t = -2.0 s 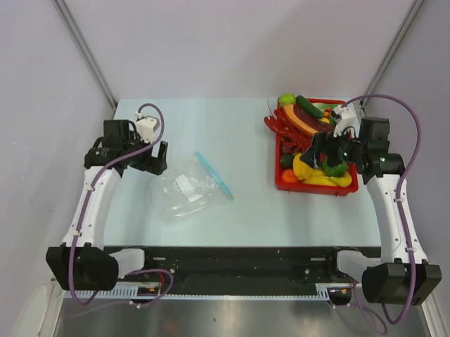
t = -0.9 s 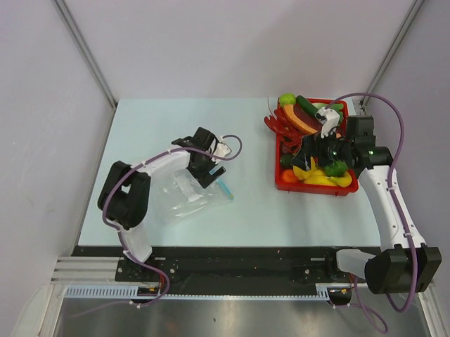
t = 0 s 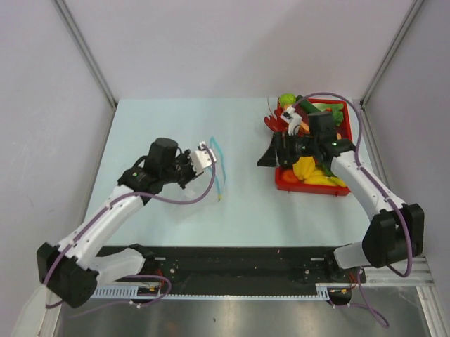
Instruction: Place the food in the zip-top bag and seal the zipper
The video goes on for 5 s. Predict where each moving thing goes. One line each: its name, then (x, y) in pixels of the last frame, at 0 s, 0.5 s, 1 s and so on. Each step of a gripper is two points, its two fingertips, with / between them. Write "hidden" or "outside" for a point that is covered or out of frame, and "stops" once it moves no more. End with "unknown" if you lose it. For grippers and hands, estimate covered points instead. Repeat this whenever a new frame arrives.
clear zip-top bag with blue zipper: (195, 180) (197, 184) (199, 197) (200, 195) (201, 191) (206, 185) (207, 178) (202, 168) (202, 167) (208, 169) (213, 165)
left gripper: (204, 173)/(202, 176) (203, 175)/(200, 178) (208, 183)/(197, 195) (230, 197)/(211, 208) (225, 189)/(217, 194) (221, 177)/(217, 180) (218, 169)/(209, 179) (217, 157)/(207, 171) (209, 158)/(204, 164) (197, 157)/(196, 160) (208, 151)/(208, 154)
right gripper: (257, 164)/(276, 167) (228, 167)/(243, 172) (220, 174)/(233, 180) (245, 157)/(259, 163) (249, 159)/(262, 166) (238, 168)/(247, 172) (230, 164)/(233, 167) (221, 154)/(222, 157) (222, 155)/(223, 157) (238, 156)/(239, 158) (243, 135)/(256, 135)

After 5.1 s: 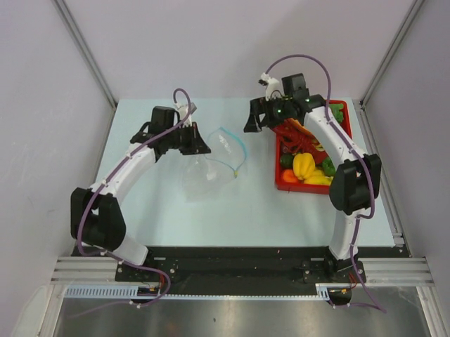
clear zip-top bag with blue zipper: (214, 164) (212, 166) (210, 168) (210, 166) (209, 165) (209, 166) (208, 166) (209, 164) (211, 156) (213, 149) (219, 146)
dark red meat slab with orange rind: (310, 123) (310, 123) (310, 123) (310, 123) (310, 123) (309, 123) (308, 124) (303, 126) (278, 130) (255, 135) (248, 128)
left gripper: (211, 150)/(210, 152) (215, 152)/(215, 154) (220, 154)/(219, 157) (221, 153)/(220, 155) (221, 151)/(221, 154) (221, 154)/(220, 156) (221, 154)/(220, 156) (220, 151)/(220, 153) (219, 141)/(219, 144) (219, 135)/(218, 137) (223, 133)/(223, 135)
right gripper: (244, 131)/(259, 131) (291, 129)/(304, 135) (338, 128)/(348, 140) (334, 132)/(342, 143) (331, 134)/(338, 142) (328, 136)/(333, 142) (328, 136)/(331, 139) (326, 135)/(328, 138) (303, 138)/(305, 142) (280, 143)/(282, 146) (267, 136)/(270, 139)

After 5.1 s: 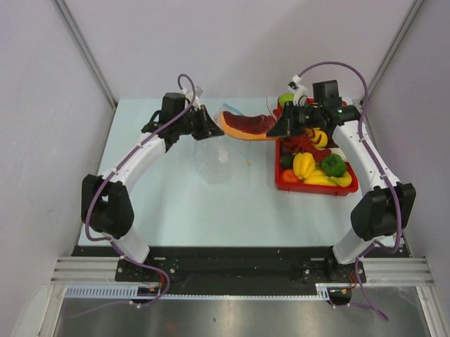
clear zip-top bag with blue zipper: (221, 145) (216, 151) (212, 156) (211, 155) (214, 151) (222, 150) (236, 150) (238, 152) (239, 156) (234, 160) (233, 159)
dark red meat slab with orange rind: (247, 126) (235, 133) (231, 141) (222, 145) (215, 143) (223, 148) (241, 156) (241, 159) (242, 163) (236, 167) (236, 168)
left gripper: (224, 133)/(224, 135) (230, 136)/(230, 138) (233, 137)/(233, 139) (234, 135)/(234, 138) (236, 134)/(235, 136) (239, 131)/(238, 133) (239, 129)/(239, 132) (238, 134)/(238, 136) (232, 146)/(231, 148) (223, 158)/(223, 160) (223, 164)/(222, 166)
right gripper: (266, 134)/(268, 137) (253, 137)/(255, 139) (253, 143)/(255, 146) (247, 147)/(249, 149) (237, 146)/(239, 149) (239, 146)/(251, 151) (247, 145)/(266, 149) (256, 141)/(267, 144) (245, 145)/(247, 146) (234, 144)/(236, 146) (233, 144)/(235, 145)

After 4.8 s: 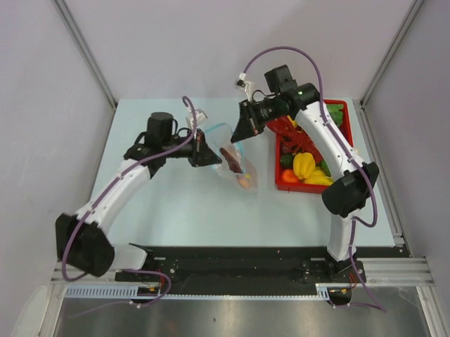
clear zip-top bag with blue zipper: (233, 157) (233, 161) (231, 175) (230, 173) stops
dark red meat slab with orange rind: (236, 166) (237, 171) (234, 186) (233, 185) (231, 184) (231, 182) stops
dark green cucumber: hidden hidden (304, 112) (304, 112) (304, 112) (304, 112) (315, 101) (273, 142) (251, 159) (242, 165) hidden
right gripper: (231, 141)/(233, 143) (235, 147)/(237, 148) (254, 136)/(268, 134) (274, 127)/(287, 126) (294, 118)/(306, 118) (300, 116)/(310, 115) (310, 103)/(321, 101) (267, 144)/(280, 138) (243, 162)/(258, 153) (236, 154)/(254, 156) (264, 106)/(284, 111)

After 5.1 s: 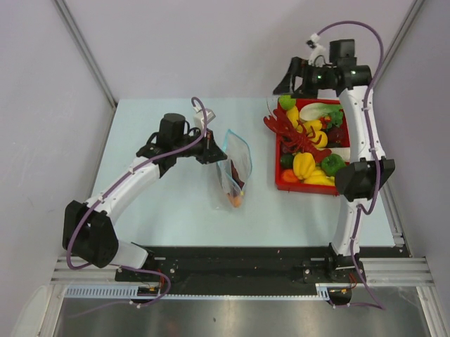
round light green fruit: (287, 101) (287, 101) (288, 101) (289, 100) (277, 91) (247, 127) (240, 166) (236, 161) stops
right gripper: (274, 93)/(293, 97) (283, 95)/(297, 98) (283, 104)/(296, 105) (285, 104)/(296, 105) (273, 96)/(285, 101) (244, 133)/(257, 137) (238, 147)/(253, 151) (289, 120)/(304, 124) (295, 150)/(312, 150) (296, 159)/(314, 159) (293, 161)/(313, 162)

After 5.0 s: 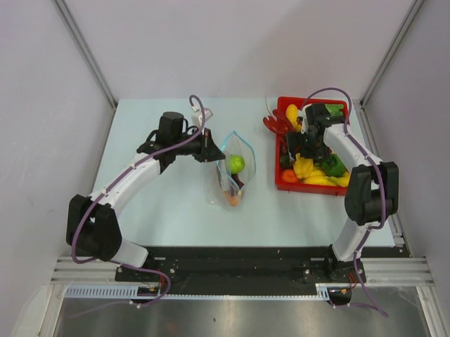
dark red meat slab with orange rind: (232, 183) (232, 183) (232, 184) (232, 184) (230, 185) (230, 185) (234, 182) (243, 181) (234, 190) (230, 193) (229, 192)
round light green fruit: (236, 164) (236, 164) (236, 164) (236, 164) (234, 163) (234, 163) (232, 158) (241, 157) (247, 166) (249, 170) (249, 170)
yellow bell pepper: (304, 166) (304, 164) (271, 140) (244, 151) (237, 175) (234, 178) (234, 173) (239, 172) (234, 179) stops
right gripper: (293, 161)/(313, 162) (295, 159)/(314, 159) (259, 138)/(275, 142) (233, 150)/(249, 153) (235, 156)/(249, 160) (250, 159)/(258, 160) (251, 148)/(253, 149) (257, 143)/(260, 144) (303, 117)/(313, 119) (324, 117)/(335, 120) (326, 124)/(334, 128)

